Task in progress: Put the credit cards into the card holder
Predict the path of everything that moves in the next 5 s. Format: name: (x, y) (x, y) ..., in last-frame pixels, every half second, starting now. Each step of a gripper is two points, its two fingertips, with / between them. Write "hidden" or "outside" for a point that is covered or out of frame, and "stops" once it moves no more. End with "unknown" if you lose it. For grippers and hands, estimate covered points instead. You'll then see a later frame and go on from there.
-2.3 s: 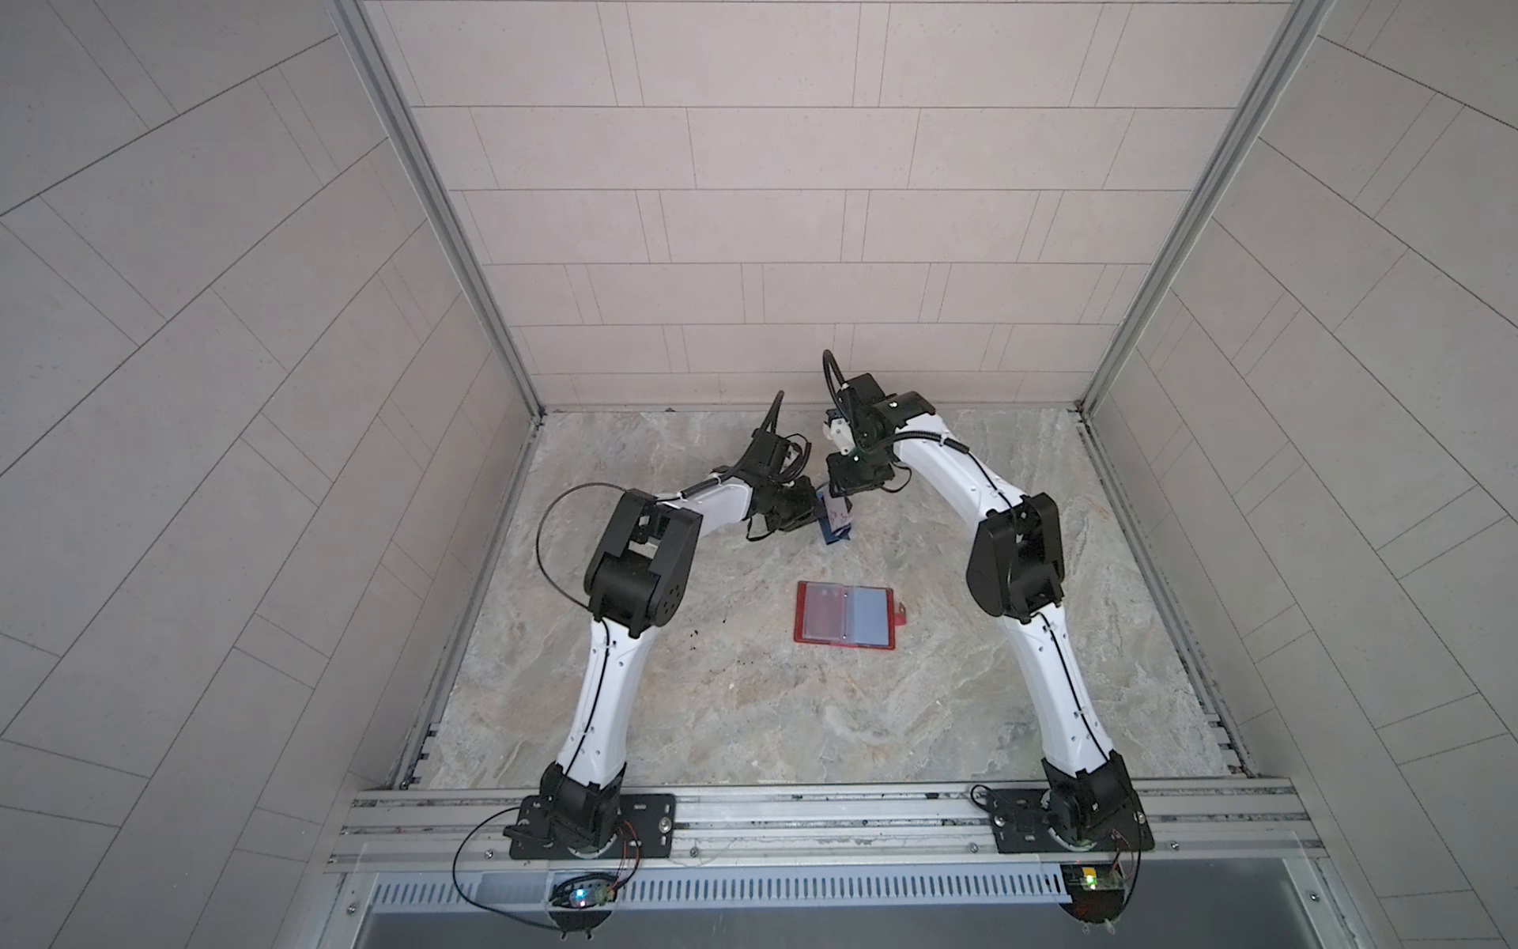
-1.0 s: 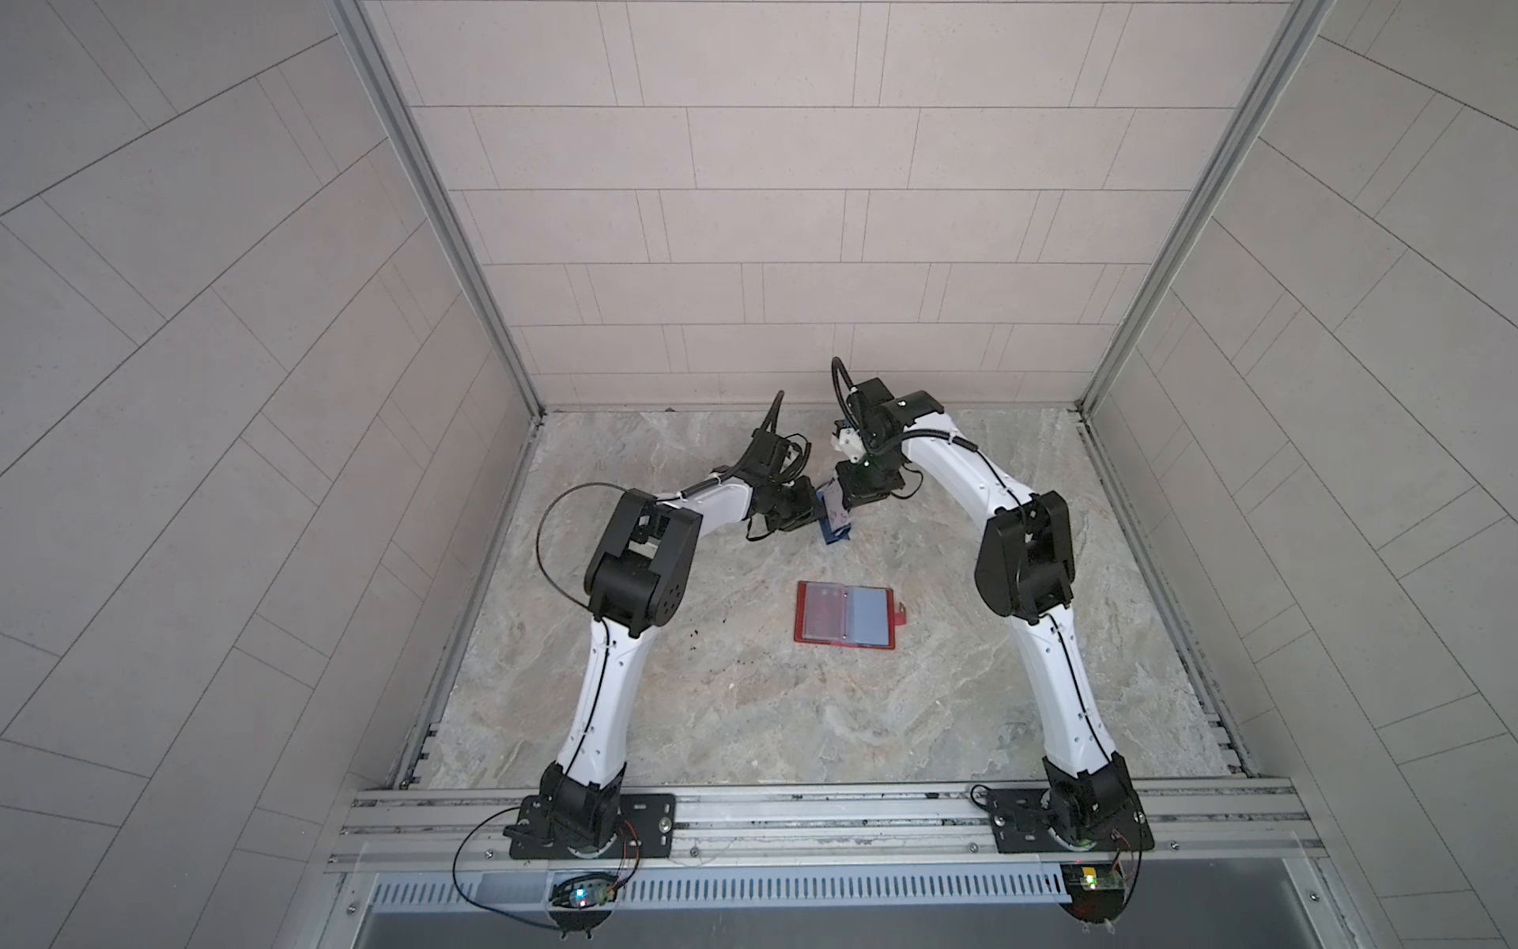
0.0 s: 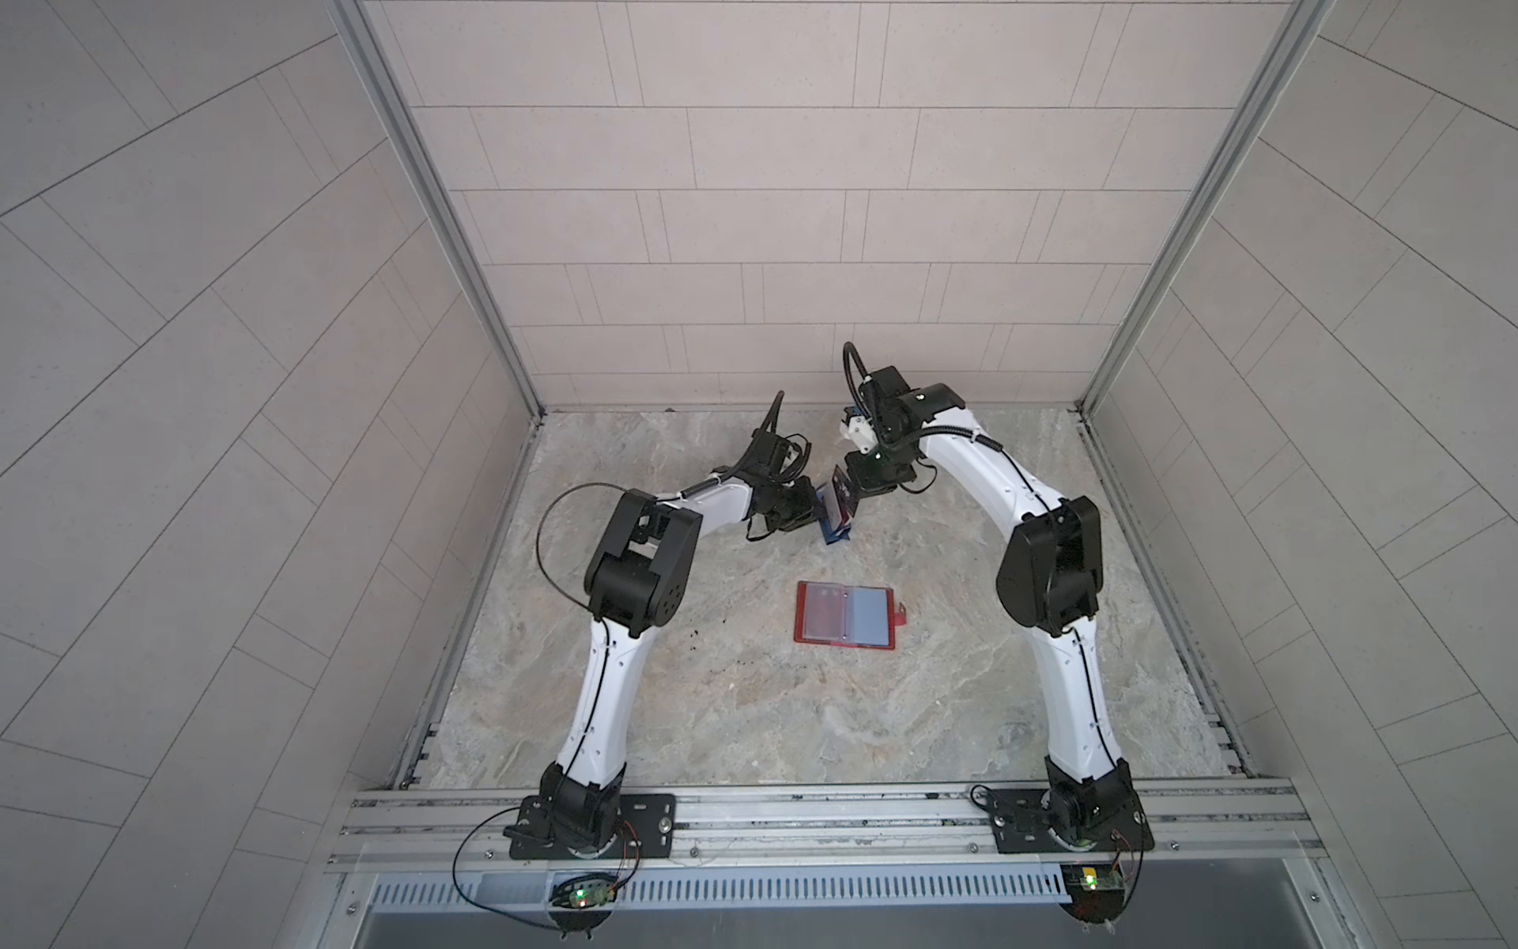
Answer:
black credit card: (844, 493) (868, 521) (891, 549) (888, 579) (867, 604) (860, 612) stops
left gripper: (823, 517)/(818, 503) (813, 529)/(812, 517) (804, 540)/(805, 532) (805, 574)/(807, 567) (811, 612)/(813, 605) (812, 620)/(814, 613) (816, 628)/(816, 621) stops
right gripper: (849, 489)/(854, 496) (875, 522)/(879, 530) (901, 556)/(904, 563) (902, 589)/(904, 596) (882, 612)/(885, 619) (872, 617)/(874, 624) (868, 617)/(871, 624) (866, 619)/(868, 626) stops

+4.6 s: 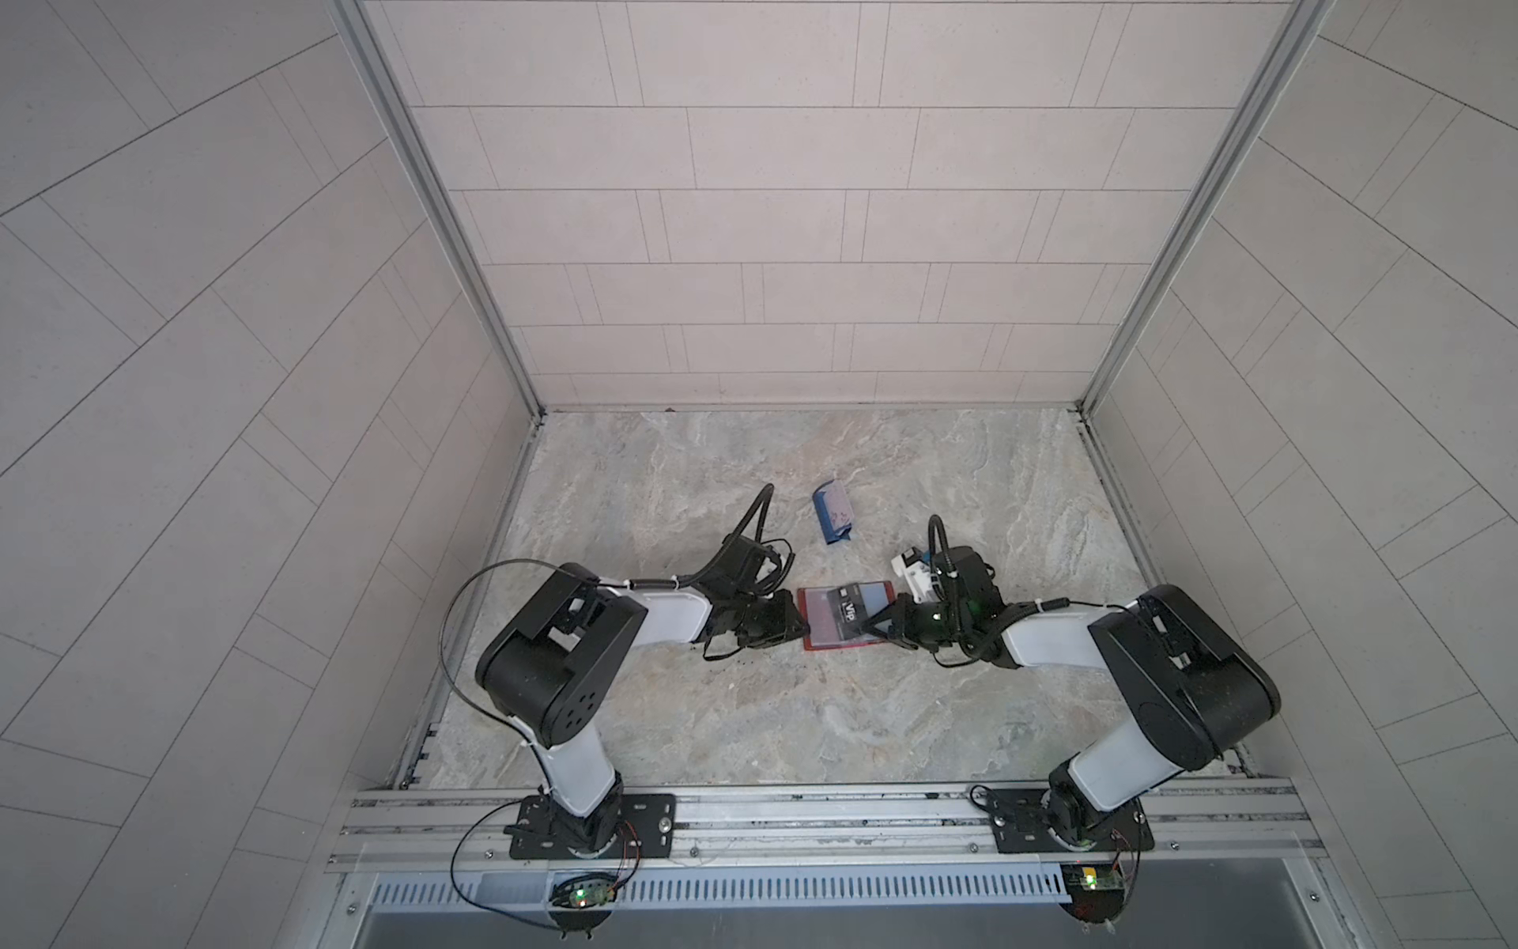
left gripper: (809, 633)/(809, 626) (806, 636)/(806, 629) (806, 636)/(806, 629) (806, 636)/(806, 629) (806, 636)/(806, 629) (806, 636)/(806, 629) (806, 636)/(806, 629) (805, 636)/(805, 629) (817, 627)/(818, 620) (838, 613)/(841, 606) (851, 614)/(853, 607)

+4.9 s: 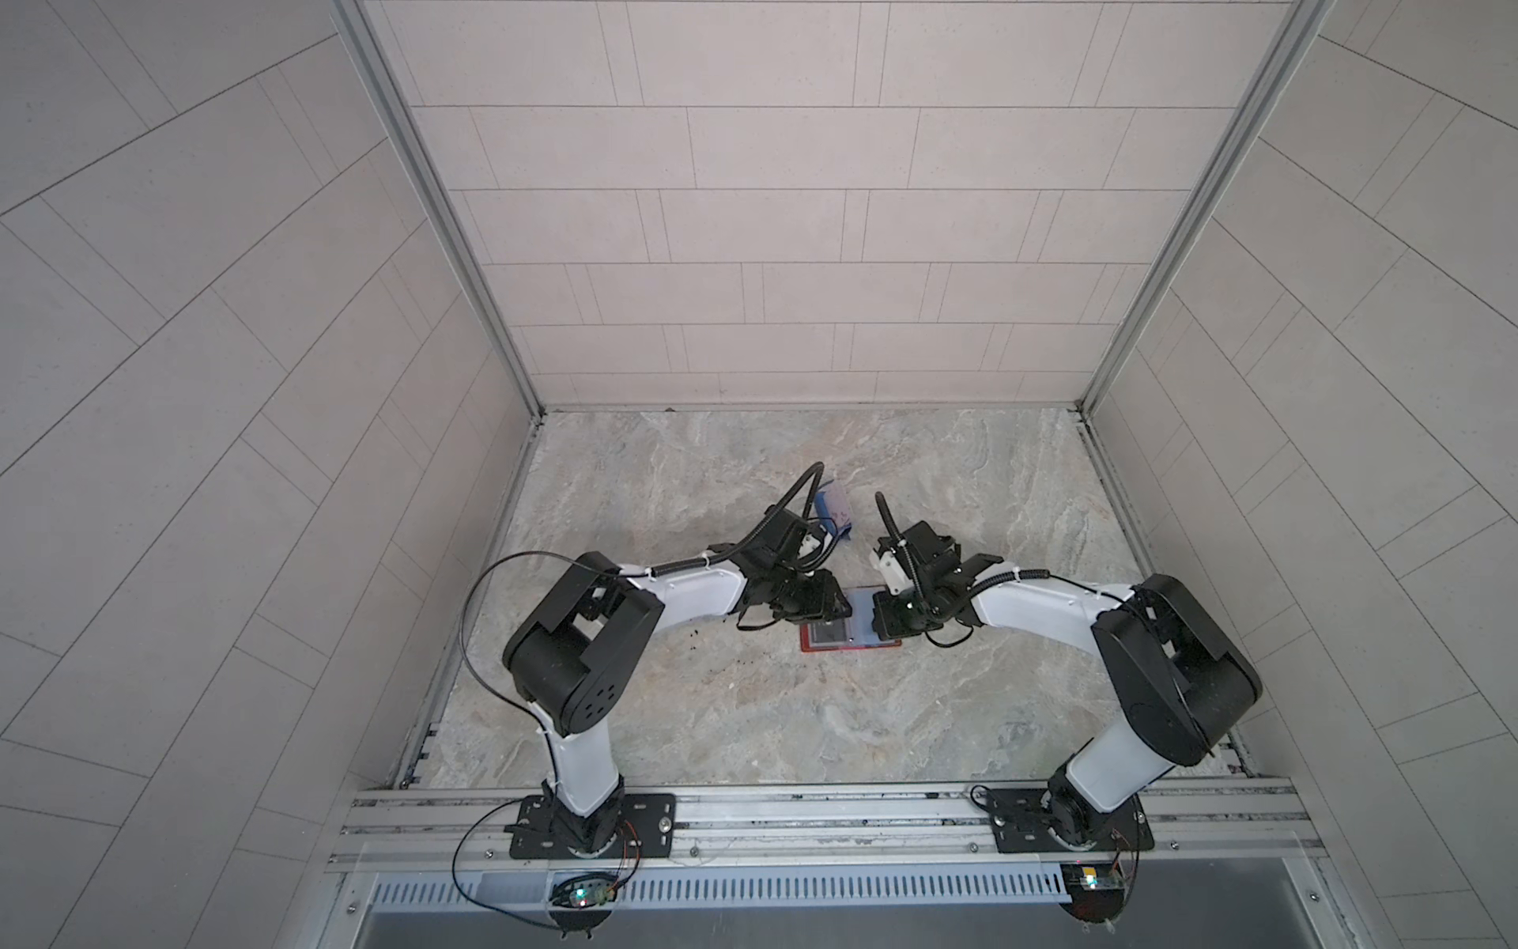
left gripper: (849, 614)/(851, 607) (861, 614)/(863, 607) (866, 614)/(868, 607) (863, 615)/(865, 608) (860, 608)/(862, 601) (855, 600)/(857, 593) (832, 599)/(835, 592) (830, 622)/(832, 614) (837, 588)/(840, 581) (822, 537)/(822, 528) (822, 515)/(818, 504)
right gripper: (873, 626)/(878, 633) (878, 629)/(882, 636) (868, 622)/(878, 633) (889, 620)/(897, 633) (884, 614)/(891, 623) (857, 610)/(862, 617) (833, 614)/(837, 622) (835, 614)/(840, 622) (849, 560)/(854, 567) (847, 512)/(852, 520) (839, 497)/(844, 504)

